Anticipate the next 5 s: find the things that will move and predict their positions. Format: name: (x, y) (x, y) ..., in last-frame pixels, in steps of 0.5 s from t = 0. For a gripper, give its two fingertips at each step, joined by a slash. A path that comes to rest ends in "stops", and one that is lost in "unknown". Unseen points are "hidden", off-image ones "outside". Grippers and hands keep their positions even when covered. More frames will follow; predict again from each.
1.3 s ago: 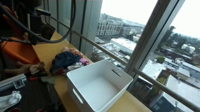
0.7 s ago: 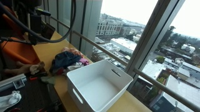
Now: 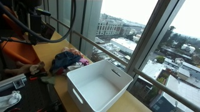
gripper: (32, 40)/(23, 27) (32, 40)/(23, 27) (32, 40)/(23, 27) (32, 40)/(23, 27) (32, 40)/(23, 27) (38, 38)/(28, 27) (49, 35)/(37, 28) (57, 33)/(47, 30) (64, 46)/(54, 43) (68, 60)/(59, 56) (67, 65)/(58, 62)

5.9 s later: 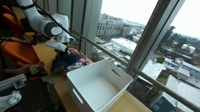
dark blue garment: (65, 61) (69, 54) (74, 44) (94, 36) (105, 51) (97, 64) (88, 70) (85, 78) (90, 91) stops
gripper: (63, 60)/(63, 60) (67, 48)/(66, 47) (78, 25)/(77, 25) (103, 4)/(102, 4) (122, 11)/(120, 12) (106, 38)/(105, 38) (92, 51)/(91, 51) (84, 57)/(80, 56) (82, 49)/(72, 47) (67, 38)/(56, 36) (72, 45)/(62, 43)

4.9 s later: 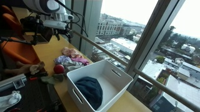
off-white towel: (73, 66) (73, 66) (73, 66) (70, 67) (70, 63) (71, 51) (75, 35) (87, 26) (105, 27) (114, 44) (112, 65)
cream cloth: (69, 72) (69, 72) (69, 72) (68, 72) (67, 73) (68, 71) (66, 64) (68, 66) (70, 71) stops
purple patterned cloth: (63, 60) (63, 60) (63, 61) (62, 61) (62, 61) (65, 62) (72, 62) (79, 62) (83, 63) (84, 65) (85, 65)
bright pink cloth: (81, 61) (81, 61) (81, 62) (79, 63) (79, 62) (80, 60) (81, 61) (82, 62) (85, 63) hidden hidden
gripper: (69, 42)/(59, 40) (76, 56)/(67, 54) (75, 66)/(66, 63) (71, 69)/(66, 67) (70, 59)/(69, 59) (73, 38)/(73, 38) (81, 12)/(80, 13) outside outside (130, 16)/(129, 17) (127, 42)/(126, 42)

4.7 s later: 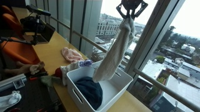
off-white towel: (115, 52) (110, 71) (108, 78) (106, 84) (104, 88) stops
gripper: (130, 28)/(128, 28) (125, 46)/(123, 46) (117, 47)/(107, 46) (94, 43)/(82, 41) (73, 48)/(61, 46) (66, 55)/(55, 53) (71, 64)/(59, 62) (80, 62)/(68, 62) (94, 67)/(82, 68) (93, 60)/(82, 61) (92, 60)/(81, 61)

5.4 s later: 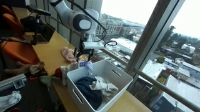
off-white towel: (104, 88) (104, 88) (104, 88) (106, 89) (107, 91) (108, 91) (108, 91) (108, 91) (108, 91) hidden hidden
cream cloth: (69, 72) (69, 72) (69, 72) (85, 66) (100, 60) (114, 53) (117, 48) (114, 63) (105, 84) (101, 91) (101, 91)
purple patterned cloth: (86, 66) (86, 66) (86, 67) (91, 66) (97, 65) (102, 64) (105, 61) (108, 69) (110, 78) (107, 83) (107, 83)
gripper: (88, 61)/(78, 62) (85, 64)/(75, 65) (82, 68)/(78, 69) (87, 64)/(86, 64) (100, 50)/(99, 50) (119, 30)/(117, 30) (127, 26)/(126, 27) (125, 38)/(123, 38) (124, 44)/(116, 44) (123, 46)/(108, 45) (105, 47)/(91, 46)

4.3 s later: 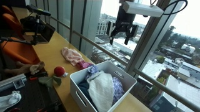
gripper: (125, 45)/(111, 45) (112, 47)/(97, 46) (94, 47)/(81, 47) (83, 52)/(72, 53) (83, 62)/(72, 65) (86, 65)/(76, 69) (89, 65)/(80, 69) (90, 65)/(81, 70) (92, 64)/(84, 69) (94, 66)/(88, 70) (92, 69)/(91, 70)

